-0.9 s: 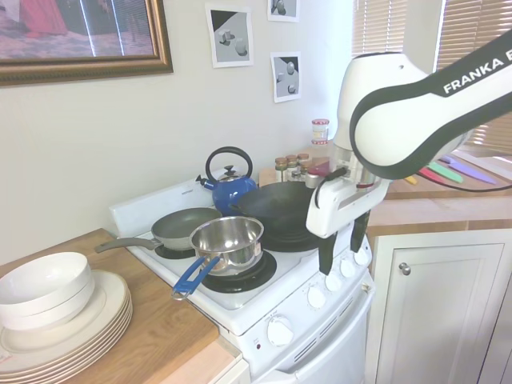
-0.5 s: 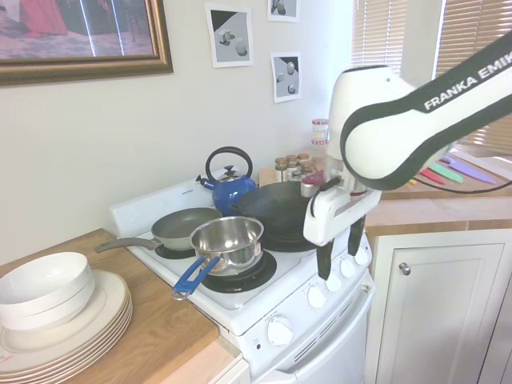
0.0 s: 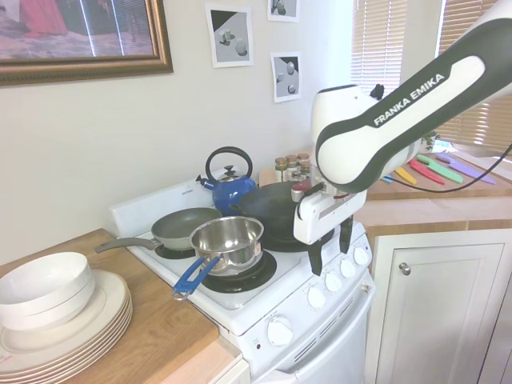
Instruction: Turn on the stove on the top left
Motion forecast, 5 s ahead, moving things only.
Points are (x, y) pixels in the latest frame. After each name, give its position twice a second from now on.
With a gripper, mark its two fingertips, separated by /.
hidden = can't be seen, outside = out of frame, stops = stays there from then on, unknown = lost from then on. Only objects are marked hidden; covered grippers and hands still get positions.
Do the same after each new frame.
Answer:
gripper: (342, 252)/(320, 270) (348, 254)/(328, 270) (353, 262)/(343, 271) (350, 266)/(348, 267) (348, 269)/(348, 269) (343, 273)/(343, 273) (342, 277)/(342, 277) (342, 275)/(342, 275) (338, 274)/(338, 274) stops

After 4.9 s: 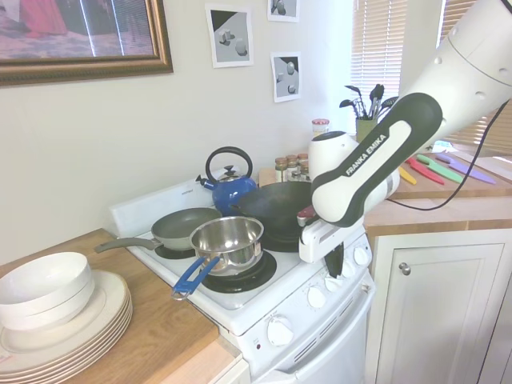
gripper: (335, 275)/(335, 275) (333, 278)/(333, 278) (331, 279)/(331, 279) (333, 282)/(333, 282) (336, 284)/(336, 284) (336, 285)/(336, 285) (332, 269)/(332, 269) (333, 267)/(333, 267) (334, 265)/(329, 269) (341, 260)/(325, 271) unknown

